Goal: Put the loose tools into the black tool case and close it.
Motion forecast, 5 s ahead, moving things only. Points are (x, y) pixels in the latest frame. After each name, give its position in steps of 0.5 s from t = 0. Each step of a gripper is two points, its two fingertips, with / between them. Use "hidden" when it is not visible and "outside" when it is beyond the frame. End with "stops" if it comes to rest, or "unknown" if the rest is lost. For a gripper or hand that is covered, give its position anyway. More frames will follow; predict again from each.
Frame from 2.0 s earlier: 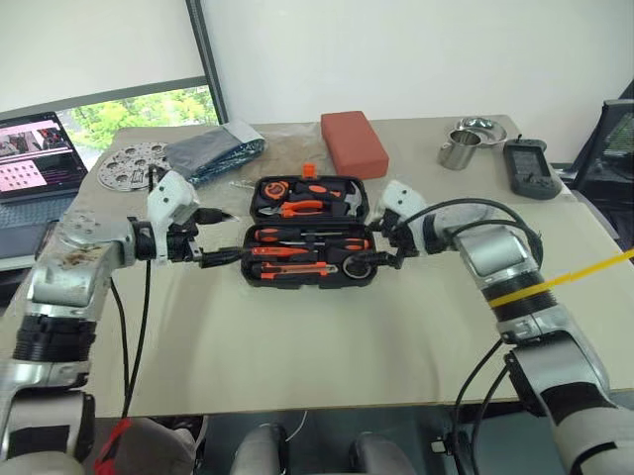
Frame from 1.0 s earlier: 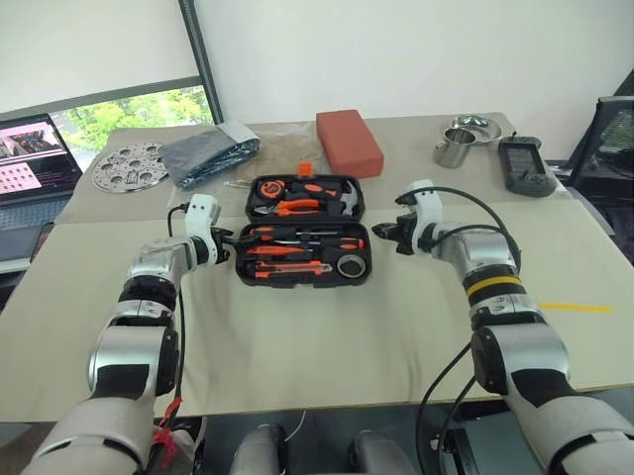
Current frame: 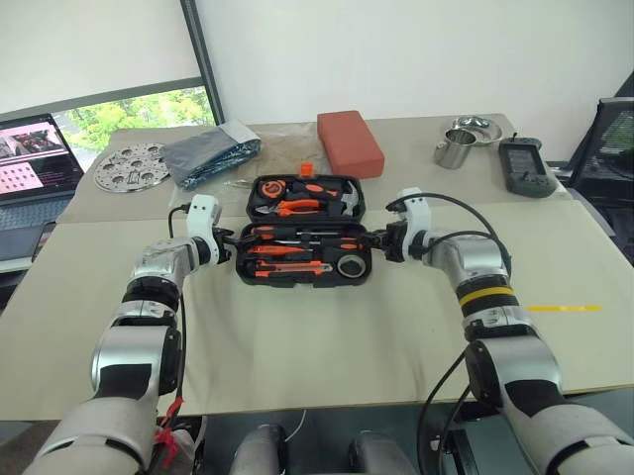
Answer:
black tool case: (304, 232) (298, 232) (296, 236) (298, 249) (299, 264) (307, 269) (309, 268) (308, 268) (303, 269) stops
left gripper: (258, 237)/(250, 248) (246, 234)/(241, 253) (241, 235)/(237, 257) (239, 251)/(238, 274) (236, 272)/(242, 298) (245, 281)/(250, 306) (251, 263)/(244, 275) (248, 235)/(244, 242) (252, 232)/(253, 240) (256, 232)/(258, 240) (245, 227)/(244, 240)

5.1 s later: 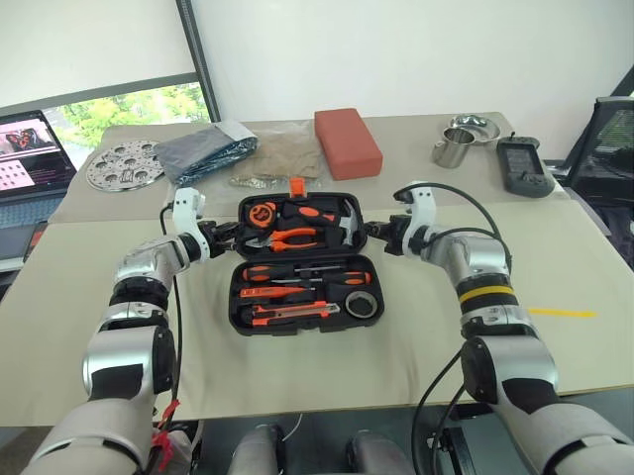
black tool case: (304, 264) (300, 238) (302, 241) (300, 250) (300, 288) (296, 289) (303, 285) (317, 272) (315, 260) stops
left gripper: (243, 226)/(242, 240) (239, 196)/(239, 206) (241, 202)/(239, 210) (234, 211)/(235, 220) (229, 280)/(224, 296) (193, 243)/(208, 280) (220, 283)/(229, 302) (261, 312)/(262, 316) (291, 292)/(291, 297) (304, 275)/(303, 280) (316, 259)/(315, 262)
right gripper: (363, 226)/(365, 231) (367, 212)/(369, 217) (369, 215)/(371, 220) (376, 232)/(377, 237) (384, 280)/(381, 300) (405, 284)/(394, 305) (376, 335)/(377, 339) (368, 303)/(368, 307) (393, 269)/(386, 274) (365, 280)/(359, 285) (336, 291)/(331, 296)

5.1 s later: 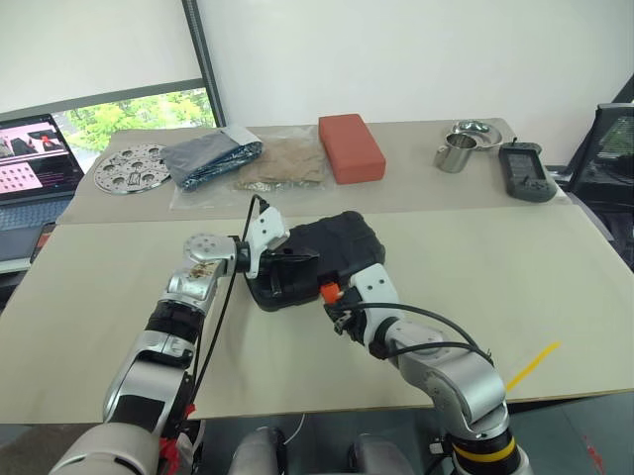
right gripper: (331, 293)/(326, 298) (331, 291)/(326, 296) (330, 289)/(325, 294) (326, 284)/(321, 289) (322, 285)/(317, 290) (329, 284)/(324, 289) (334, 284)/(328, 289) (330, 284)/(325, 289) (329, 282)/(323, 288) stops

